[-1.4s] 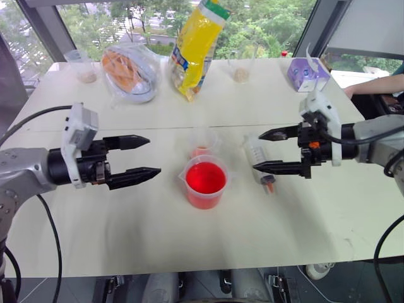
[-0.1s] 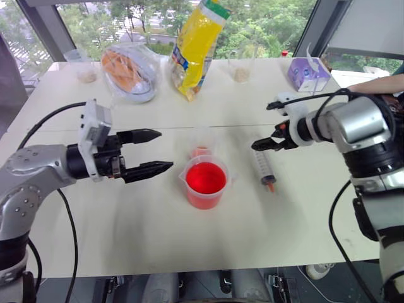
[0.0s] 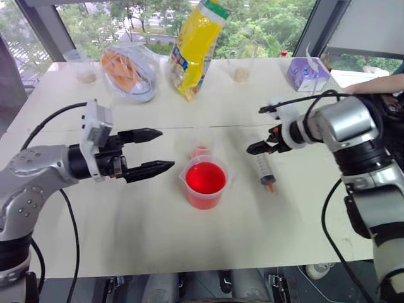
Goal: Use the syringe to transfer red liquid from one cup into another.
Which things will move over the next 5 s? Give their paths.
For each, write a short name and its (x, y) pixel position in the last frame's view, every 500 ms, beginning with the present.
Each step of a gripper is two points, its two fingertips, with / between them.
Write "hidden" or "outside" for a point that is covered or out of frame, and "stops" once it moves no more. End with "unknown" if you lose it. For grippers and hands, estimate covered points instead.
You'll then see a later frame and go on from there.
clear syringe with orange tip: (260, 162) (258, 134) (255, 106) (239, 84) (211, 117) (200, 147) (199, 152) (199, 153) (202, 146) (203, 143) (204, 136)
left gripper: (163, 133)/(175, 163) (163, 124)/(175, 154) (162, 115)/(175, 145) (167, 104)/(178, 134) (178, 101)/(184, 133) (187, 110)/(191, 144) (194, 122)/(196, 142) (199, 128)/(199, 133) (204, 119)/(204, 125) (202, 113)/(203, 121) (192, 103)/(194, 121)
right gripper: (249, 149)/(246, 151) (247, 124)/(243, 127) (245, 100)/(240, 102) (236, 80)/(223, 86) (214, 109)/(196, 123) (204, 137)/(187, 151) (202, 141)/(186, 157) (201, 142)/(185, 159) (206, 139)/(189, 154) (207, 138)/(190, 153) (208, 132)/(191, 148)

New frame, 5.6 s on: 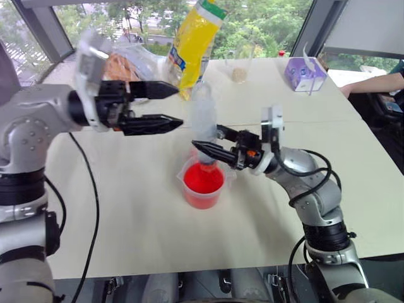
clear syringe with orange tip: (205, 128) (206, 85) (199, 85) (196, 96) (196, 99) (196, 102) (196, 103) (195, 101) (195, 100) (235, 76) (274, 131)
left gripper: (179, 90)/(184, 122) (166, 83)/(174, 114) (164, 70)/(175, 99) (184, 52)/(196, 74) (196, 54)/(200, 62) (197, 62)/(199, 68) (192, 66)/(197, 75) (184, 65)/(194, 80) (177, 64)/(191, 86) (165, 93)/(177, 116) (166, 108)/(179, 131)
right gripper: (210, 126)/(191, 141) (210, 85)/(193, 95) (203, 84)/(187, 94) (199, 92)/(184, 102) (199, 94)/(184, 105) (199, 97)/(184, 107) (199, 96)/(184, 108) (199, 94)/(183, 105) (199, 91)/(183, 102) (237, 62)/(221, 70) (265, 124)/(260, 127)

